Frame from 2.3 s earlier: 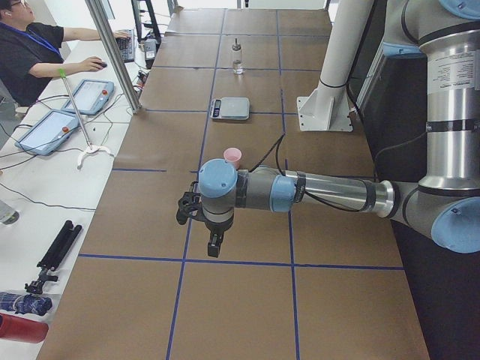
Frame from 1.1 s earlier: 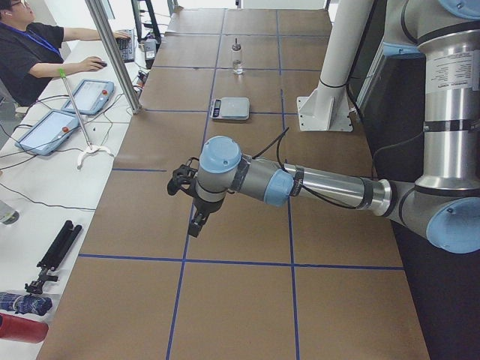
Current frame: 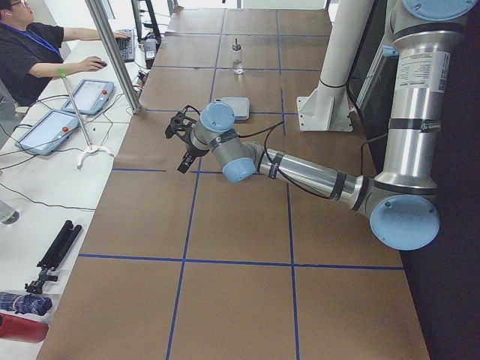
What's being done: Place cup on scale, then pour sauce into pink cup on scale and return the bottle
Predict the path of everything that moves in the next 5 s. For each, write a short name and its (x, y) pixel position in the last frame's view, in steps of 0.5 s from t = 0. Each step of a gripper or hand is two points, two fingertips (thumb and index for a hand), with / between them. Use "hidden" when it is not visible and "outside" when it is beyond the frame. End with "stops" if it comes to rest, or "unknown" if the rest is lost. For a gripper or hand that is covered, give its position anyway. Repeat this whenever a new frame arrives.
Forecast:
pink cup: hidden (233, 159) (233, 159) (233, 159) (231, 146) (229, 125) (226, 104) (228, 96) stops
left gripper: (181, 173)/(185, 168) (217, 165)/(220, 161) (227, 164)/(229, 160) (233, 165)/(234, 160) (234, 151)/(234, 147) (230, 128)/(231, 124) (227, 105)/(228, 101) (228, 97)/(229, 93) (229, 97)/(230, 93) (229, 99)/(230, 95) (228, 101)/(229, 97)

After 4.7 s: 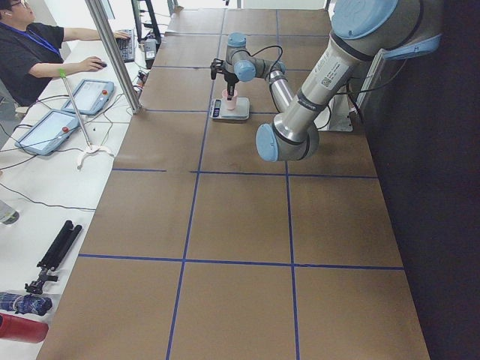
left gripper: (229, 100)/(230, 96) (227, 102)/(228, 97) (225, 103)/(227, 98) (223, 102)/(224, 98) (219, 104)/(221, 100) (215, 108)/(217, 103) (199, 124)/(203, 119) (186, 147)/(191, 140) (182, 181)/(187, 174) (185, 223)/(188, 216) (187, 227)/(190, 220)
right gripper: (226, 5)/(227, 4) (226, 5)/(227, 4) (226, 5)/(227, 4) (226, 5)/(227, 4) (226, 5)/(227, 4) (226, 5)/(227, 4) (225, 3)/(227, 2) (227, 4)/(229, 3) (233, 9)/(234, 7) (242, 15)/(240, 13) (243, 21)/(241, 18)

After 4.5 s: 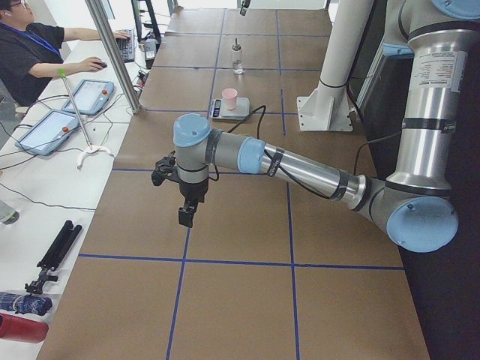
right gripper: (243, 16)/(241, 13) (244, 21)/(241, 18) (244, 26)/(242, 22) (245, 31)/(242, 27) (245, 35)/(242, 30) (246, 39)/(242, 33) (246, 42)/(243, 34) (246, 43)/(243, 35) (245, 44)/(243, 35) (245, 45)/(243, 36) (246, 48)/(244, 40)

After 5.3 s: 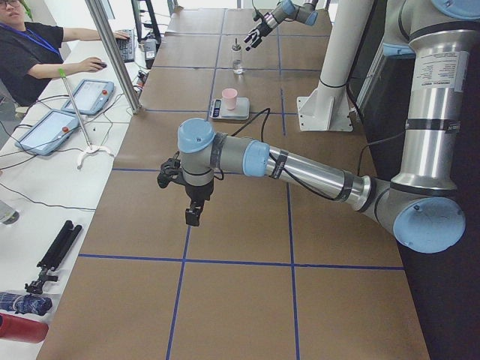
right gripper: (247, 50)/(245, 42) (247, 59)/(245, 50) (245, 63)/(243, 54) (244, 66)/(242, 57) (242, 68)/(240, 58) (240, 68)/(238, 59) (237, 68)/(237, 59) (236, 68)/(235, 59) (235, 67)/(234, 58) stops
hand on the right: (122, 38)/(130, 38) (122, 38)/(130, 38) (122, 38)/(130, 38) (122, 38)/(130, 38) (122, 38)/(129, 37) (121, 38)/(128, 36) (120, 38)/(127, 36) (110, 32)/(113, 29) (89, 20)/(87, 16) (81, 15)/(77, 10) (122, 35)/(130, 32)

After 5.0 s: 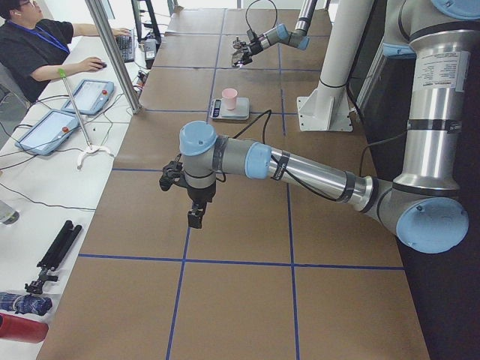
clear glass sauce bottle: (237, 54) (235, 54) (234, 53) (232, 53) (230, 53) (228, 54) (231, 58) (230, 64) (229, 66) stops
left gripper: (194, 228)/(197, 221) (197, 230)/(200, 223) (200, 233)/(203, 226) (203, 235)/(205, 228) (203, 236)/(205, 229) (203, 237)/(206, 230) (204, 238)/(206, 230) (204, 238)/(206, 231) (208, 241)/(209, 233) stops
right gripper: (234, 65)/(233, 55) (233, 64)/(232, 54) (231, 64)/(230, 52) (230, 63)/(229, 51) (228, 62)/(228, 50) (227, 62)/(226, 49) (233, 65)/(226, 51) (235, 69)/(225, 55) (234, 70)/(223, 56) (231, 70)/(222, 56) (230, 66)/(220, 53)

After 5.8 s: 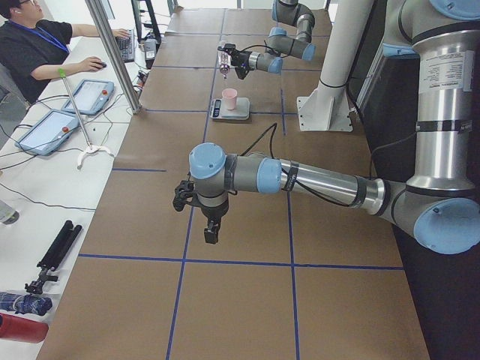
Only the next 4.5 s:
clear glass sauce bottle: (224, 61) (224, 62) (224, 62) (224, 63) (225, 64) (225, 65) (228, 63) (232, 61) (235, 58) (238, 54)
left gripper: (211, 243)/(212, 236) (211, 243)/(212, 235) (211, 242)/(212, 235) (211, 242)/(212, 234) (210, 241)/(212, 234) (210, 241)/(212, 233) (210, 239)/(212, 232) (209, 238)/(212, 231) (209, 236)/(211, 229) (209, 232)/(211, 225)
right gripper: (227, 60)/(218, 49) (227, 60)/(218, 49) (227, 60)/(218, 49) (228, 60)/(219, 49) (228, 61)/(219, 49) (229, 61)/(220, 49) (230, 64)/(224, 50) (231, 66)/(228, 51) (232, 69)/(233, 53) (235, 66)/(234, 54)

